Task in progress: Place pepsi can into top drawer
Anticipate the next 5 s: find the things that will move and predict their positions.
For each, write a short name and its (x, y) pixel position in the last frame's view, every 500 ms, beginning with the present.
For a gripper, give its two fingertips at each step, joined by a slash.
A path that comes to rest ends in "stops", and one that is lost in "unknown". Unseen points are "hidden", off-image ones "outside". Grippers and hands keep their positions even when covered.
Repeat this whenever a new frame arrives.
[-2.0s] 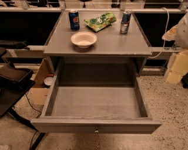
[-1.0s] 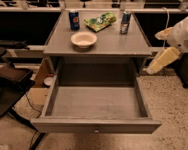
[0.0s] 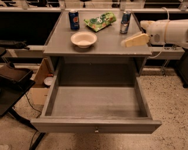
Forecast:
robot gripper: (122, 44)/(141, 23) (119, 45)/(140, 24) (109, 39)/(129, 21) (96, 31)/(115, 16) (83, 23)/(103, 13) (77, 21)/(96, 11) (72, 20)/(89, 10) (70, 19)/(86, 10) (68, 18)/(83, 10) (65, 19)/(80, 10) (62, 18)/(75, 11)

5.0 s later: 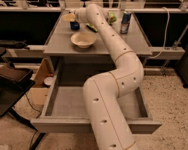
blue Pepsi can: (74, 20) (73, 20) (72, 21) (77, 14) (83, 8) (95, 2) (103, 3) (112, 29) (116, 62) (115, 81) (116, 85)
robot gripper: (62, 18)/(75, 11) (65, 17)/(73, 12) (65, 17)/(72, 13) (70, 10)/(77, 6) (77, 1)/(84, 0) outside outside (105, 26)/(118, 18) (108, 60)/(121, 53) (109, 79)/(121, 73) (110, 83)/(122, 78)

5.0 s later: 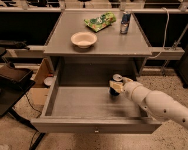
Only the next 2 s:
blue Pepsi can: (116, 85) (116, 87) (116, 91) stops
robot gripper: (110, 83)/(122, 78) (109, 84)/(122, 78) (106, 85)/(125, 78) (108, 83)/(131, 73) (109, 81)/(137, 67)

